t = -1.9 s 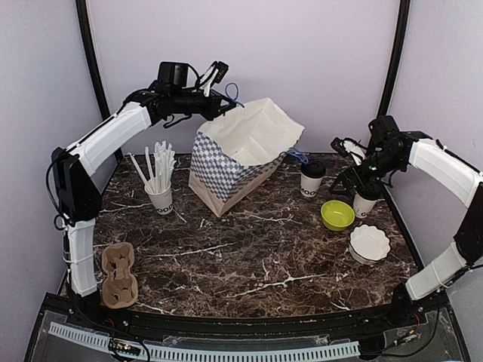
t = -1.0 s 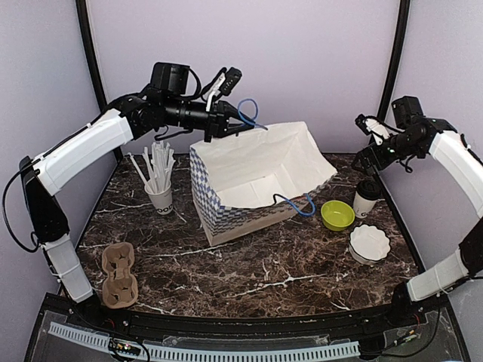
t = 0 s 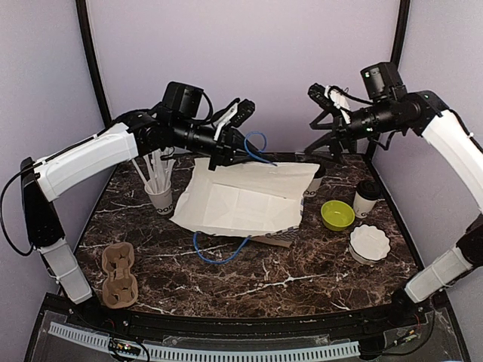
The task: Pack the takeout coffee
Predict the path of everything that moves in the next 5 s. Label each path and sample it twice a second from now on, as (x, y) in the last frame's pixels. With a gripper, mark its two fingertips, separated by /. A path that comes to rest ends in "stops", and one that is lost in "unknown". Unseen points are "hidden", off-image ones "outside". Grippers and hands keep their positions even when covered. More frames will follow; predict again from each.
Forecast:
blue checkered paper bag: (245, 201) (250, 209) (245, 205) (253, 197) (260, 191) (261, 191) (260, 191) stops
brown cardboard cup carrier: (119, 275) (119, 275) (119, 275) (119, 275) (119, 275) (120, 275) (126, 273) (129, 272) (122, 275) (114, 277) (117, 275)
robot's left gripper: (260, 156)/(260, 157) (254, 154)/(254, 156) (249, 154)/(250, 158) (171, 154)/(183, 157) (138, 230)/(138, 230) (129, 251)/(129, 251) (135, 252)/(135, 252) (123, 244)/(123, 244) (108, 255)/(108, 255) (112, 255)/(113, 255) (116, 254)/(116, 254)
robot's right gripper: (305, 153)/(311, 127) (269, 180)/(270, 155) (264, 167)/(264, 166) (277, 162)/(277, 161) (279, 154)/(279, 154) stops

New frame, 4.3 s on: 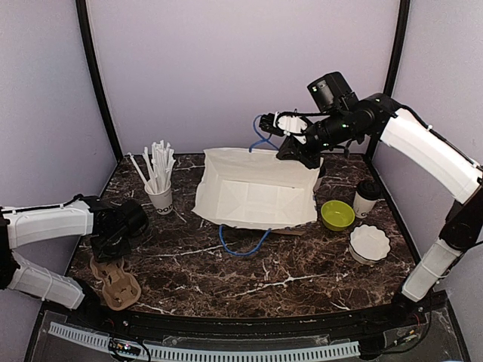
brown cardboard cup carrier: (114, 278) (115, 277) (122, 270) (133, 261) (138, 256) (139, 256) (140, 256) (143, 255) (154, 250) stops
robot's left gripper: (110, 254)/(111, 254) (112, 256)/(113, 256) (123, 251)/(123, 251) (151, 247)/(152, 247) (163, 239)/(168, 239) (159, 212)/(166, 215) (160, 233)/(161, 234) (166, 243)/(168, 244) (170, 229)/(177, 237) (151, 230)/(160, 245) (153, 237)/(159, 249)

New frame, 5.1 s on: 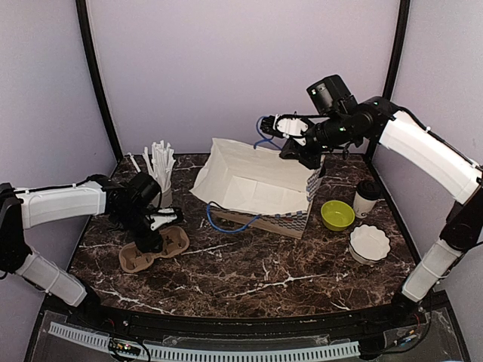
blue checkered paper bag: (258, 189) (258, 189) (258, 189) (258, 189) (258, 189) (257, 190) (245, 203) (236, 212) (236, 211) stops
brown cardboard cup carrier: (154, 250) (154, 250) (154, 250) (159, 235) (159, 191) (165, 163) (172, 142) (189, 135) (214, 142) (226, 130) (234, 111)
robot's left gripper: (155, 239)/(161, 250) (152, 244)/(158, 255) (154, 248)/(157, 254) (159, 236)/(162, 241) (158, 193)/(161, 198) (159, 164)/(161, 170) (165, 138)/(165, 145) (177, 134)/(175, 142) (209, 147)/(209, 154) (214, 125)/(215, 133) (228, 113)/(229, 121)
robot's right gripper: (282, 155)/(282, 155) (282, 155)/(282, 155) (281, 156)/(281, 155) (281, 155)/(282, 155) (282, 157)/(282, 156) (281, 157)/(281, 157) (273, 152)/(273, 151) (257, 180)/(257, 177) (270, 165)/(271, 146) (308, 138)/(315, 123) (286, 152)/(294, 146)

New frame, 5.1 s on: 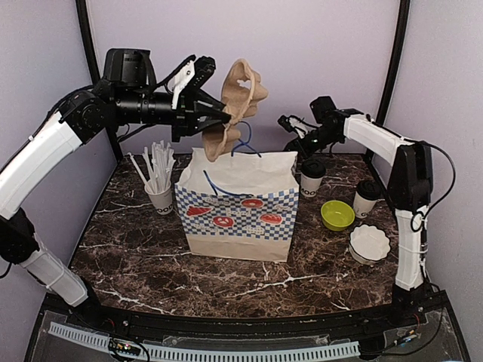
blue checkered paper bag: (238, 207) (234, 214) (230, 220) (226, 226) (218, 229) (212, 229) stops
brown cardboard cup carrier: (234, 110) (224, 109) (224, 144) (225, 180) (226, 209) (220, 217) hidden hidden hidden hidden hidden
robot's left gripper: (227, 110)/(229, 118) (217, 109)/(218, 117) (217, 147)/(217, 155) (229, 184)/(229, 192) (224, 216)/(223, 224) (223, 218)/(224, 226) (215, 232)/(218, 240) (211, 251)/(215, 259) (214, 221)/(221, 234) (216, 157)/(224, 174) (181, 142)/(198, 171)
robot's right gripper: (279, 160)/(287, 154) (249, 205)/(253, 199) (247, 209)/(250, 203) (289, 165)/(294, 155) (308, 225)/(307, 205) (279, 184)/(283, 167) (289, 191)/(294, 172) (291, 191)/(296, 171) (316, 179)/(328, 161) (350, 177)/(368, 162) (360, 188)/(378, 174)

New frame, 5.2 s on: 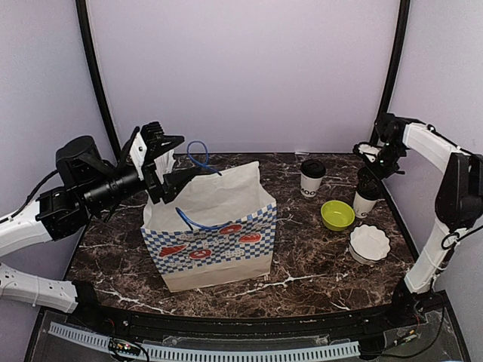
blue checkered paper bag: (211, 229) (211, 229) (211, 229) (211, 229) (211, 229) (211, 229) (211, 229) (220, 227) (233, 214) (245, 202) (252, 222)
brown cardboard cup carrier: hidden hidden hidden hidden hidden hidden hidden (237, 241) (239, 233) (242, 220) (245, 228)
white coffee cup with black lid: (366, 200) (367, 199) (367, 199) (367, 199) (364, 161) (314, 132) (271, 151) (247, 170) (250, 189) (260, 208) (272, 227)
robot's left gripper: (183, 139)/(200, 168) (182, 136)/(199, 165) (182, 136)/(199, 165) (178, 134)/(197, 162) (157, 123)/(178, 145) (194, 157)/(206, 174) (214, 172)/(216, 177) (225, 173)/(225, 173) (234, 162)/(234, 162) (241, 146)/(243, 150) (238, 145)/(244, 163)
robot's right gripper: (361, 189)/(379, 177) (363, 190)/(380, 182) (362, 191)/(378, 183) (364, 190)/(378, 184) (367, 155)/(380, 148) (336, 130)/(339, 115) (298, 149)/(294, 128) (261, 172)/(258, 145) (260, 189)/(255, 160) (271, 215)/(261, 186) (287, 237)/(275, 207)

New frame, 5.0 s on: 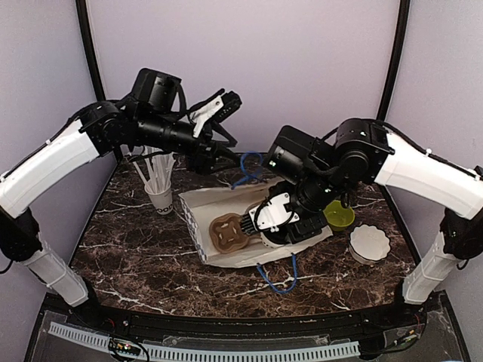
blue checkered paper bag: (252, 223) (257, 232) (257, 232) (258, 238) (257, 235) (257, 235) (255, 232) (253, 231) (250, 224) (239, 203) (235, 200)
robot's left gripper: (235, 143)/(241, 162) (214, 134)/(221, 157) (200, 135)/(211, 155) (195, 135)/(206, 154) (195, 136)/(206, 155) (193, 134)/(204, 154) (193, 135)/(204, 155) (193, 135)/(204, 155) (192, 135)/(204, 155) (185, 131)/(198, 150) (184, 131)/(198, 150)
robot's right gripper: (288, 237)/(276, 208) (287, 232)/(277, 203) (288, 236)/(279, 207) (288, 243)/(279, 216) (282, 236)/(275, 210) (283, 239)/(274, 213) (281, 239)/(273, 214) (279, 236)/(272, 211) (273, 232)/(266, 207) (266, 217)/(261, 194) (262, 211)/(257, 191)

